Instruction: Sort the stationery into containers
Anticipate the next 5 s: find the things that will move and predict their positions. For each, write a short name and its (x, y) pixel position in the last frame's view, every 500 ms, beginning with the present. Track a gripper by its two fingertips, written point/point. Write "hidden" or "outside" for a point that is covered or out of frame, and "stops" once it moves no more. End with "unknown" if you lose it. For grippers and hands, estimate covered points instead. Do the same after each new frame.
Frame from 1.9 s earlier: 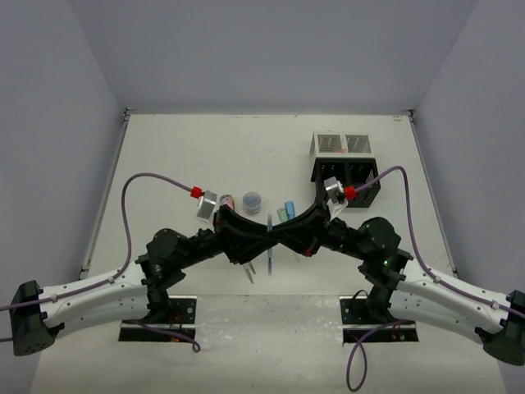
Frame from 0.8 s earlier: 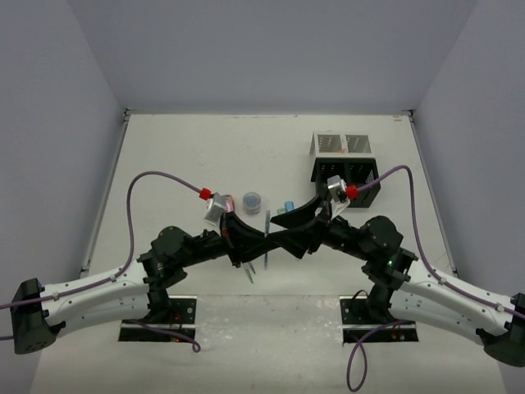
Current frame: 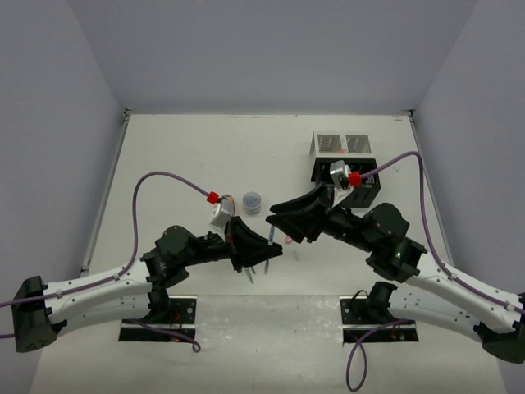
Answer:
blue pen: (269, 245) (268, 245) (266, 242) (265, 239) (264, 237) (265, 238) (267, 240) (272, 243) (318, 178) hidden hidden
robot's left gripper: (281, 248)/(282, 249) (281, 247)/(281, 248) (275, 246)/(276, 247) (272, 244)/(272, 245) (274, 237)/(274, 238) (278, 241)/(278, 242) (277, 240)/(278, 241) (283, 244)/(283, 246) (231, 210)/(258, 220) (207, 217)/(234, 228) (209, 220)/(235, 233)
robot's right gripper: (267, 217)/(270, 208) (264, 218)/(264, 217) (263, 220)/(263, 220) (262, 221)/(262, 220) (268, 233)/(272, 225) (272, 235)/(277, 227) (280, 233)/(287, 219) (266, 227)/(266, 227) (317, 168)/(319, 168) (354, 115)/(356, 116) (327, 114)/(356, 121)

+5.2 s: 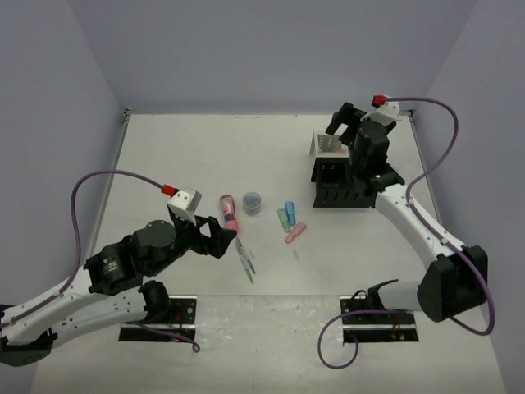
green pen: (244, 263) (244, 263) (244, 263) (244, 263) (244, 263) (244, 263) (244, 263) (244, 262) (241, 259) (217, 231) (194, 207)
clear pen cap: (251, 254) (251, 254) (251, 254) hidden hidden hidden hidden hidden hidden hidden (266, 241)
robot's left gripper: (208, 219)/(235, 231) (216, 234)/(245, 234) (231, 248)/(238, 246) (237, 256)/(243, 254) (238, 258)/(243, 256) (239, 258)/(243, 257) (241, 259)/(243, 259) (241, 259)/(242, 259) (239, 256)/(241, 256) (227, 221)/(229, 221) (193, 207)/(194, 207)
robot's right gripper: (336, 113)/(365, 123) (315, 179)/(342, 182) (315, 195)/(341, 197) (315, 196)/(341, 197) (315, 196)/(340, 197) (314, 196)/(340, 197) (313, 197)/(339, 198) (313, 197)/(338, 198) (312, 197)/(337, 198) (298, 216)/(318, 214) (295, 252)/(308, 249)

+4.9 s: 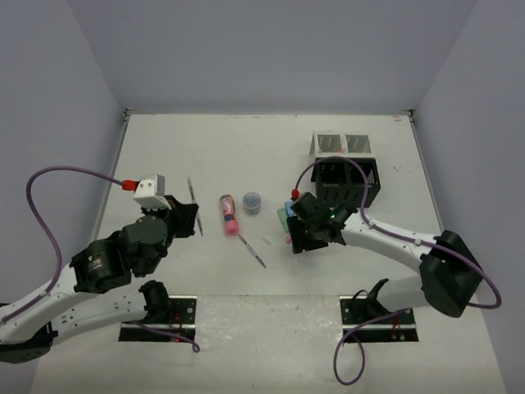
green pen: (195, 207) (188, 211) (190, 212) (215, 216) (243, 220) (249, 221) (253, 221) (252, 220) (249, 220) (250, 223) (252, 224)
clear pen cap: (296, 255) (296, 255) (294, 259) hidden hidden (256, 261) (258, 254) (258, 251) (255, 247) stops
clear pen cap: (266, 241) (266, 241) (263, 244) (261, 247) (258, 251) (256, 251) (255, 250) (255, 250) hidden hidden hidden
robot's left gripper: (195, 205)/(196, 205) (187, 209)/(188, 209) (188, 209)/(189, 209) (222, 217)/(223, 217) (245, 216)/(245, 217) (249, 217)/(249, 217) (252, 218)/(253, 218) (253, 219)/(254, 219) (248, 218)/(249, 218) (250, 222)/(251, 222) (252, 222)/(253, 223)
robot's right gripper: (295, 250)/(309, 247) (295, 256)/(304, 253) (294, 256)/(295, 256) (255, 269)/(256, 269) (252, 277)/(252, 277) (255, 261)/(255, 261) (257, 256)/(258, 256) (257, 253)/(257, 252) (254, 249)/(254, 248) (254, 248)/(254, 248) (257, 246)/(257, 245)

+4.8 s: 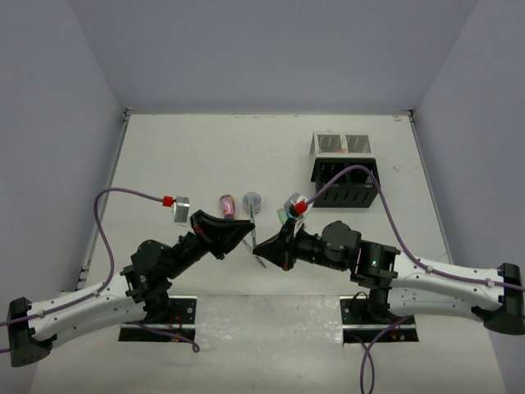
green pen: (253, 226) (251, 221) (249, 217) (249, 215) (249, 213) (249, 209) (247, 205) stops
clear pen cap: (255, 249) (255, 244) (255, 240) (256, 238) (257, 236) (258, 232) (258, 228) stops
robot's right gripper: (254, 248)/(255, 247) (257, 243)/(257, 242) (254, 241)/(255, 240) (254, 240)/(254, 240) (257, 237)/(257, 237) (257, 233)/(257, 232) (259, 226)/(260, 226) (256, 225)/(256, 224) (251, 224)/(253, 221) (247, 232)/(252, 221) (244, 235)/(249, 223)

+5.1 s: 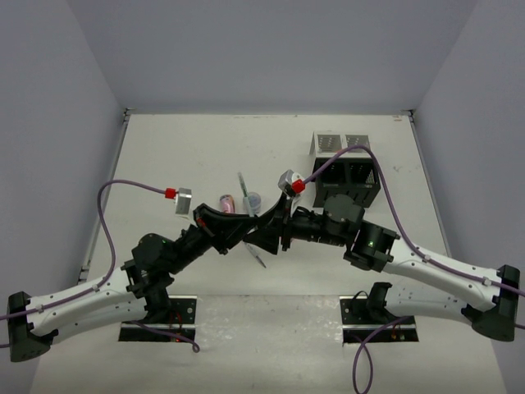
green pen: (249, 204) (250, 206) (251, 208) (251, 209) (248, 209) (248, 209) (249, 210) (249, 210) (248, 211) (246, 213) (243, 217)
clear pen cap: (256, 228) hidden hidden (257, 232) (254, 233) (254, 234) (254, 235) (254, 235) (254, 236) (252, 238) (251, 241)
robot's left gripper: (259, 218)/(259, 219) (259, 220)/(259, 221) (260, 222)/(260, 223) (260, 223)/(260, 223) (257, 223)/(258, 223) (257, 223)/(257, 223) (258, 224)/(258, 225) (257, 224)/(257, 225) (254, 218)/(262, 231) (236, 195)/(250, 209) (250, 198)/(250, 198)
robot's right gripper: (243, 236)/(248, 224) (243, 236)/(248, 226) (245, 238)/(249, 228) (245, 242)/(252, 226) (247, 242)/(252, 230) (250, 243)/(253, 234) (250, 241)/(252, 234) (250, 239)/(250, 238) (250, 239)/(250, 238) (248, 241)/(249, 241) (248, 245)/(249, 244)

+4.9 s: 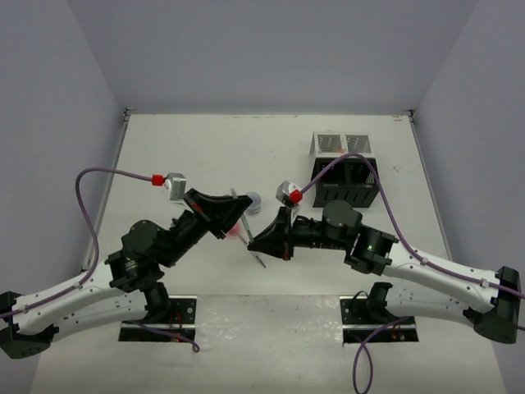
green pen: (243, 217) (247, 219) (253, 219) (253, 221) (249, 236) (256, 215) (283, 139) hidden hidden hidden hidden
clear pen cap: (251, 240) (254, 242) (261, 241) (260, 243) (254, 259) (260, 236) (286, 158) hidden hidden hidden hidden
robot's left gripper: (249, 197)/(250, 197) (258, 204)/(258, 204) (264, 208)/(264, 208) (256, 206)/(256, 206) (258, 222)/(259, 222) (259, 203)/(259, 203) (300, 108)/(300, 108) (334, 114)/(335, 114) (329, 115)/(333, 116) (320, 115)/(346, 124) (222, 128)/(254, 118)
robot's right gripper: (248, 245)/(248, 244) (252, 245)/(252, 245) (259, 244)/(259, 243) (255, 240)/(255, 239) (256, 236)/(262, 204) (289, 198)/(313, 184) (348, 196)/(376, 195) (357, 207)/(381, 203) (365, 213)/(387, 208) (356, 213)/(379, 207) (306, 220)/(333, 211)

